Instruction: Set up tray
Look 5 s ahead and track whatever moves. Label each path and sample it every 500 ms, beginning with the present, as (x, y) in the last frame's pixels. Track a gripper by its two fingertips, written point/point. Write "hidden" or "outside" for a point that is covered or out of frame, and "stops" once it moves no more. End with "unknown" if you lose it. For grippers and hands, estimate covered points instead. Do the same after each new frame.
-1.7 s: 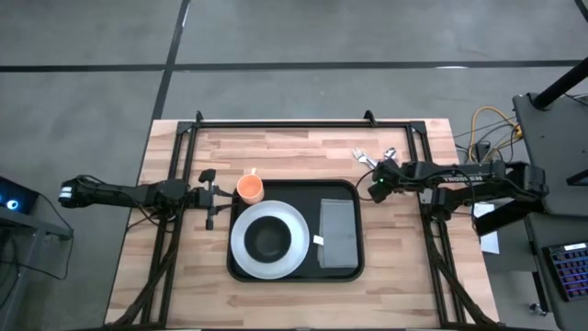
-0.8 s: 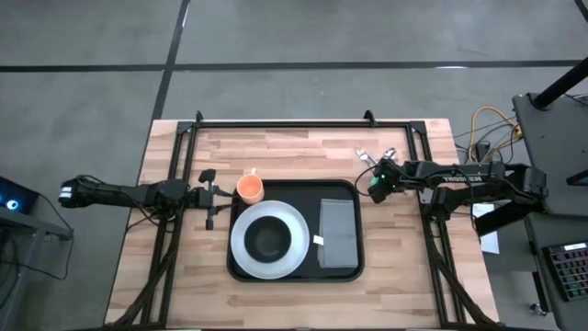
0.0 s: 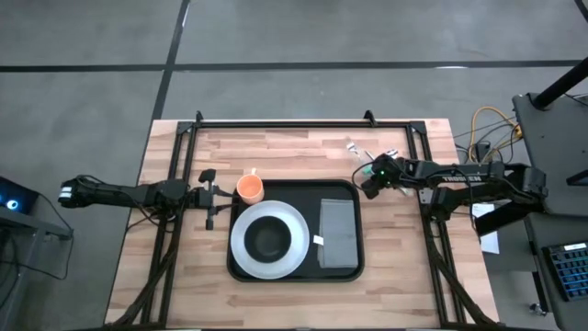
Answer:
fork with teal handle: (367, 163) (360, 163) (355, 167) (352, 178) (350, 190) (344, 200) (334, 210) (325, 220) (320, 228) (324, 234) (329, 235)
robot's right gripper: (372, 178)/(373, 177) (369, 179)/(370, 178) (362, 181)/(363, 180) (359, 191)/(360, 190) (359, 207)/(361, 207) (347, 217)/(348, 216) (339, 234)/(341, 233) (329, 242)/(331, 242) (321, 250)/(322, 250) (325, 254)/(327, 254) (328, 252)/(330, 252)

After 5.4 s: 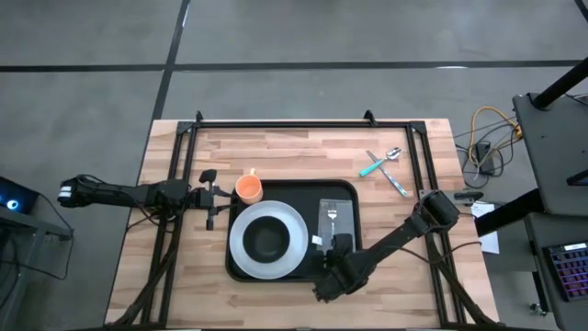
robot's right gripper: (333, 252)/(335, 252) (336, 253)/(338, 253) (335, 252)/(338, 252) (335, 252)/(337, 252) (335, 253)/(338, 253) (335, 253)/(341, 254) (335, 253)/(340, 254) (343, 246)/(349, 247) (353, 229)/(359, 229) (370, 216)/(377, 215) (386, 204)/(393, 203)

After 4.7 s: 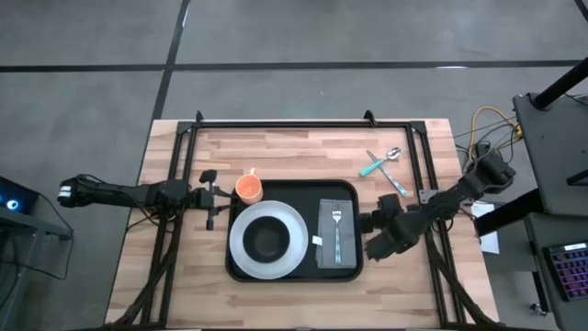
robot's right gripper: (377, 211)/(383, 210) (390, 200)/(396, 199) (388, 185)/(394, 184) (378, 179)/(384, 178) (367, 180)/(373, 179) (367, 182)/(371, 183) (360, 183)/(365, 186) (358, 179)/(366, 184) (356, 169)/(364, 174) (357, 170)/(364, 175) (360, 174)/(367, 180)

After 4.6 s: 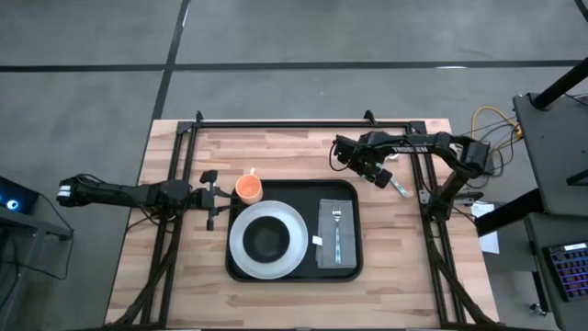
spoon with teal handle: (380, 162) (380, 162) (380, 162) (380, 161) (379, 160) hidden (348, 162) (343, 188) (338, 210) (334, 220) (330, 230)
robot's right gripper: (358, 172)/(365, 177) (359, 173)/(365, 178) (356, 171)/(363, 176) (359, 167)/(365, 173) (361, 172)/(363, 173) (361, 175)/(364, 176) (345, 182)/(348, 183) (342, 212)/(345, 212) (340, 240)/(343, 240) (327, 253)/(330, 253) (329, 260)/(331, 260)

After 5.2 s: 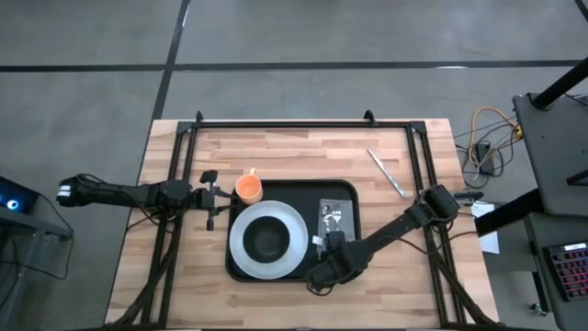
robot's right gripper: (329, 259)/(331, 259) (328, 259)/(331, 258) (330, 258)/(333, 258) (327, 259)/(332, 259) (328, 256)/(335, 256) (339, 248)/(345, 247) (359, 223)/(368, 222) (380, 214)/(390, 213) (388, 205)/(397, 203) (390, 189)/(399, 187) (390, 183)/(399, 181)

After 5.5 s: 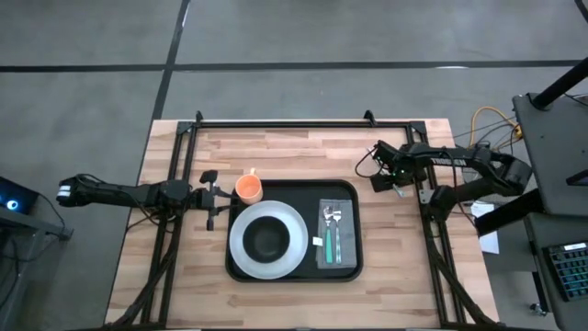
knife with teal handle: (386, 173) (384, 174) (378, 176) (371, 185) (367, 204) (360, 218) (350, 223) (348, 226) stops
robot's right gripper: (390, 189)/(398, 187) (391, 186)/(391, 186) (384, 188)/(385, 188) (370, 200)/(371, 200) (369, 222)/(370, 222) (357, 237)/(358, 238) (348, 245)/(349, 245) (346, 248)/(347, 248) (346, 248)/(347, 248) (343, 248)/(349, 248) (342, 248)/(350, 248)

